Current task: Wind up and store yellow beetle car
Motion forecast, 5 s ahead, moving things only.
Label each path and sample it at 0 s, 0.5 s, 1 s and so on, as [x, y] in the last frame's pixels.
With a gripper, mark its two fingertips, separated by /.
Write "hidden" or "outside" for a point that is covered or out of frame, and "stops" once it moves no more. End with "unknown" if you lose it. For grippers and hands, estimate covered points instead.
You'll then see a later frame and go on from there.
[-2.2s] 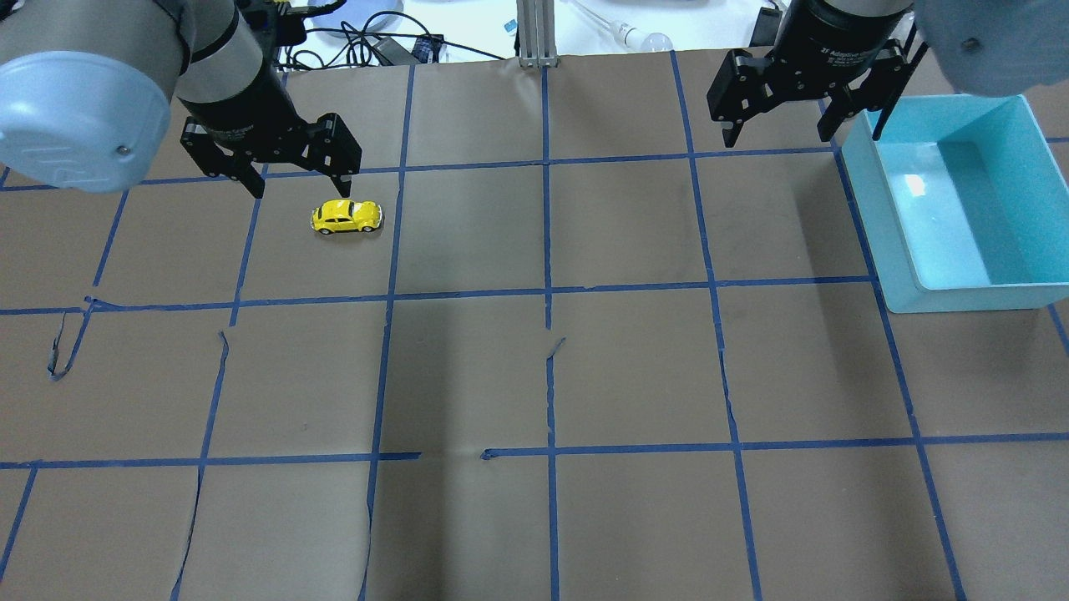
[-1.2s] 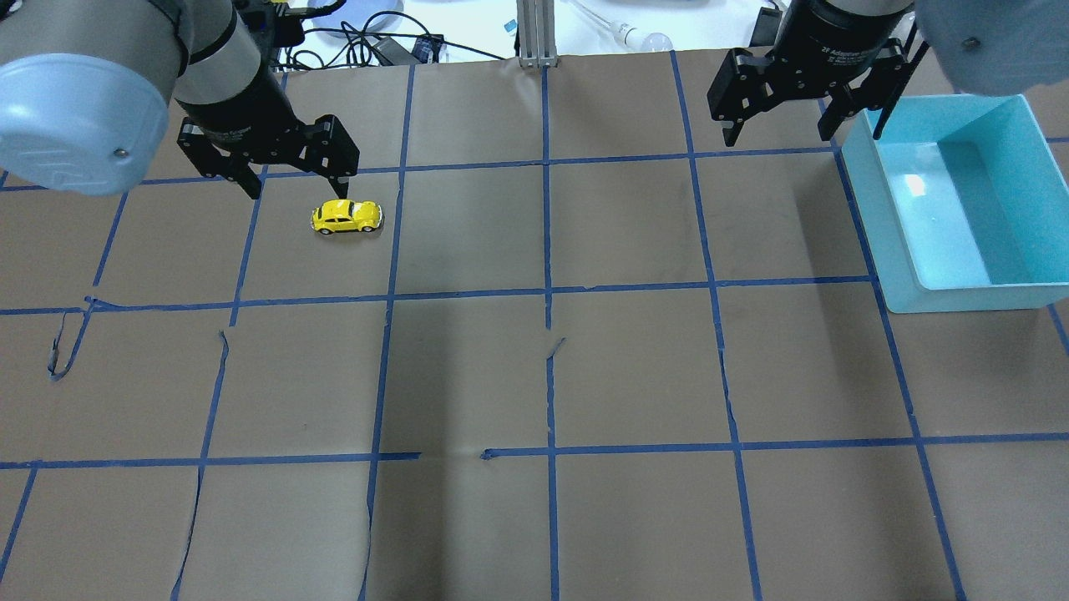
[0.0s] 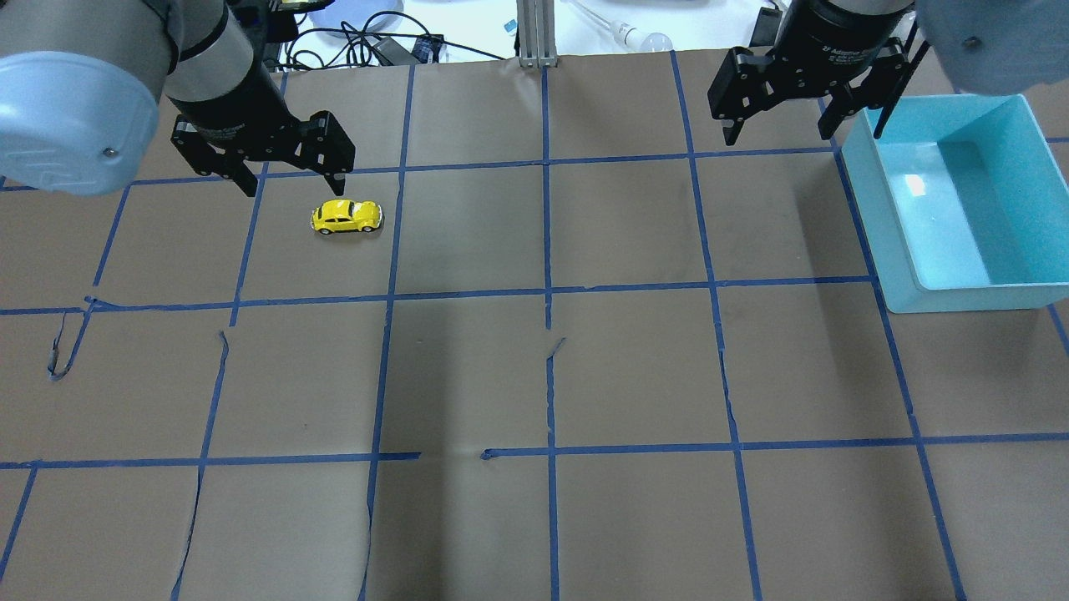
robot's left gripper: [259, 192]/[339, 189] [260, 199]/[339, 195] [264, 207]/[342, 203] [267, 197]/[341, 179] [282, 204]/[336, 159] [305, 224]/[335, 172] [332, 235]/[347, 185] [341, 233]/[353, 186] [340, 234]/[350, 187] stops

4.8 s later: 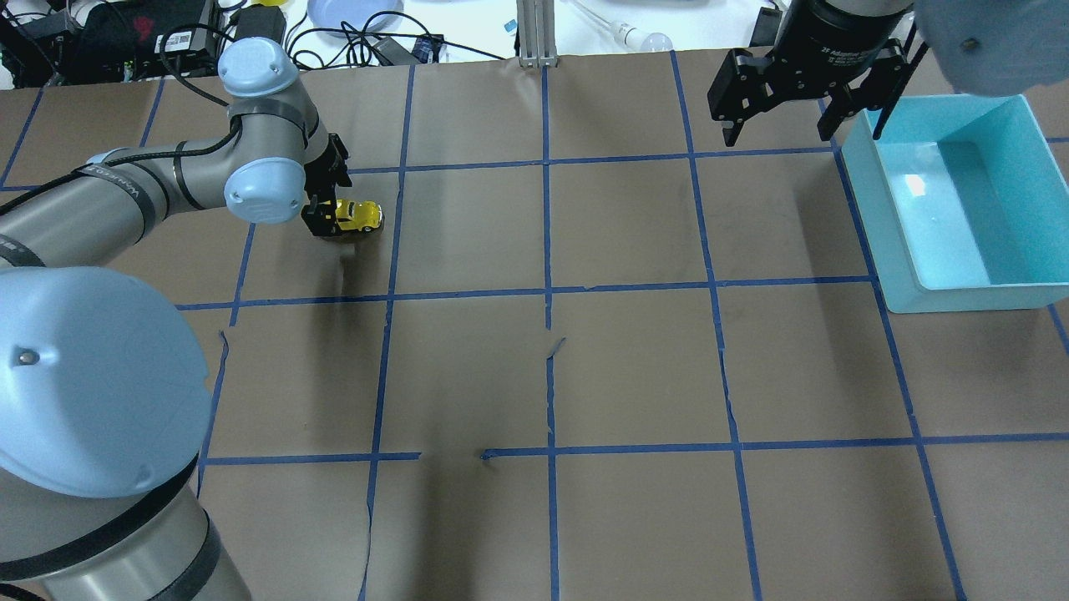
yellow toy beetle car: [346, 217] [353, 209] [373, 207] [402, 211] [423, 214] [405, 217] [384, 219] [356, 222] [327, 225] [297, 231] [271, 234]
robot's left gripper: [340, 233]/[347, 190] [350, 218]/[352, 196] [380, 210]/[381, 188] [425, 216]/[425, 194] [418, 228]/[420, 205] [398, 229]/[401, 207] [381, 229]/[384, 207] [352, 232]/[356, 210] [323, 235]/[328, 213] [292, 242]/[298, 220] [254, 246]/[262, 224]

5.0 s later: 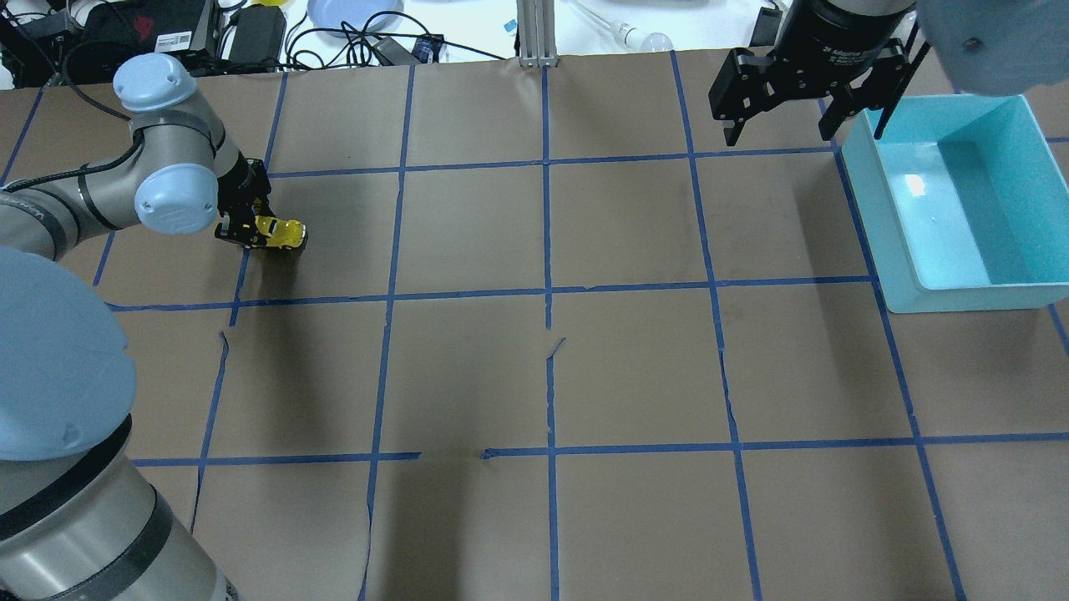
yellow toy beetle car: [272, 234] [257, 231] [251, 230] [251, 230] [251, 230] [255, 226] [328, 210] [383, 211] [385, 214] stops
robot's left gripper: [257, 246]/[265, 224] [235, 237]/[245, 206] [232, 236]/[246, 188] [236, 247]/[250, 202] [242, 251]/[255, 213] [253, 235]/[259, 213] [332, 223]/[336, 200] [397, 226]/[398, 203] [404, 231]/[405, 208] [392, 233]/[393, 211] [372, 227]/[375, 205]

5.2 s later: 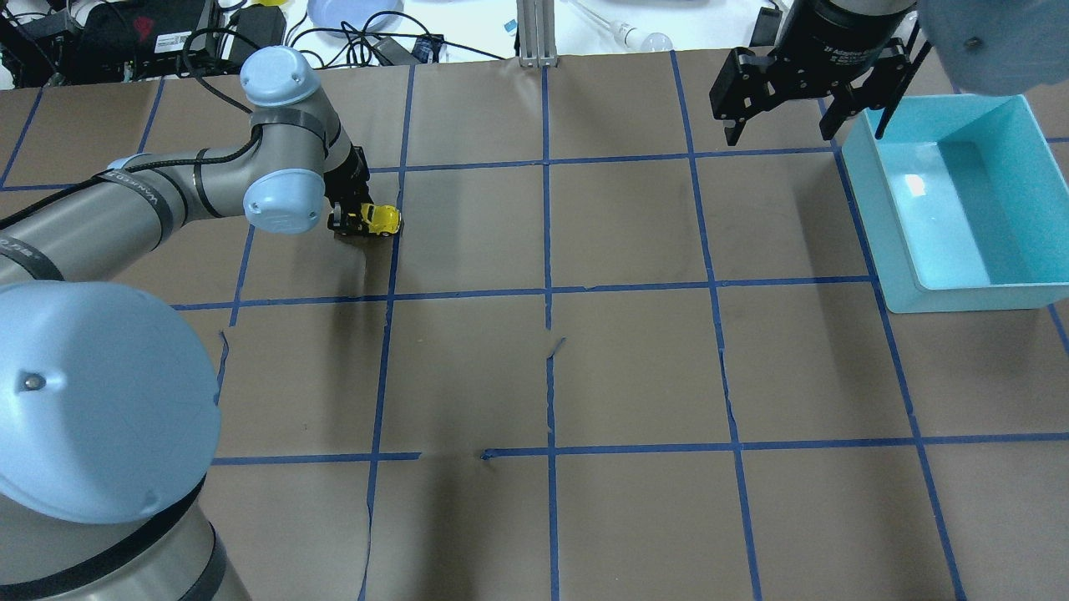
yellow toy beetle car: [368, 220] [360, 220] [332, 222] [303, 225] [290, 226] [278, 227] [350, 224] [554, 215] [760, 205] [812, 201] [812, 200]
robot's left gripper: [366, 230]/[370, 207] [353, 232]/[357, 210] [326, 235]/[331, 213] [303, 238]/[308, 216] [282, 240]/[287, 218] [270, 242]/[274, 216] [265, 235]/[272, 198] [248, 197]/[277, 156] [191, 151]/[254, 122] [184, 160]/[259, 144] [236, 157]/[316, 147]
robot's right gripper: [734, 138]/[821, 133] [734, 138]/[821, 133] [734, 138]/[821, 133] [733, 138]/[821, 133] [733, 138]/[821, 133] [733, 138]/[821, 133] [733, 138]/[821, 133] [734, 138]/[821, 133] [733, 138]/[821, 133] [734, 135]/[822, 129] [725, 114]/[813, 114]

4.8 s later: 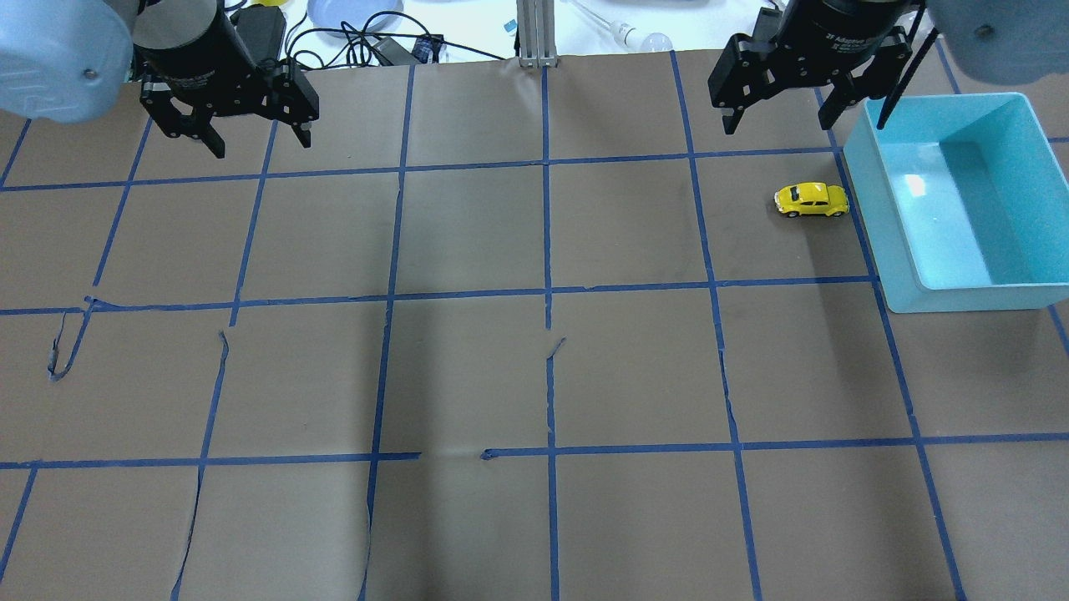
yellow toy beetle car: [812, 200] [812, 200] [812, 200] [812, 200] [812, 200] [814, 201] [817, 203] [820, 205] [864, 188] [916, 167] [970, 190]
robot's left gripper: [225, 154]/[303, 142] [245, 182]/[326, 174] [244, 196]/[326, 193] [226, 196]/[307, 200] [217, 204]/[300, 208] [216, 205]/[298, 208] [207, 205]/[290, 207] [208, 207]/[291, 208] [207, 209]/[290, 211] [209, 224]/[291, 226] [212, 225]/[294, 226]
robot's right gripper: [731, 126]/[819, 122] [738, 117]/[824, 112] [764, 145]/[819, 113] [785, 161]/[797, 111] [813, 193]/[807, 146] [816, 207]/[805, 160] [824, 216]/[814, 175] [823, 210]/[819, 187] [843, 193]/[841, 172] [944, 166]/[942, 143] [1001, 190]/[997, 169]

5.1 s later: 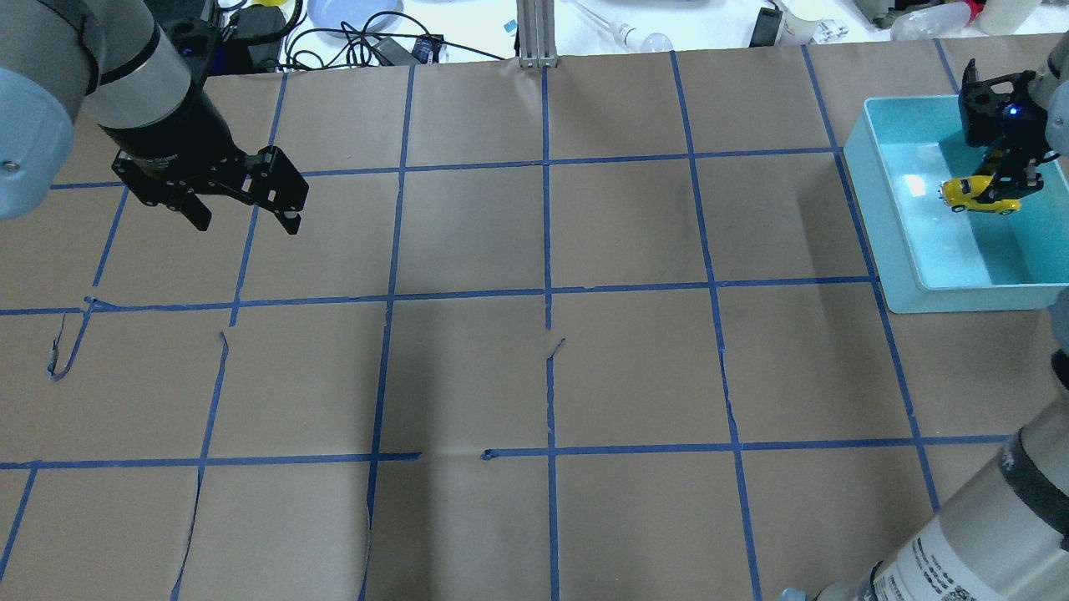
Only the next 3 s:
yellow toy beetle car: [980, 195] [950, 209] stops
robot's right gripper: [993, 194]/[989, 172] [959, 210]/[955, 188] [956, 187]/[956, 136] [867, 139]/[899, 92] [709, 118]/[783, 98] [710, 133]/[799, 125] [712, 136]/[801, 129]

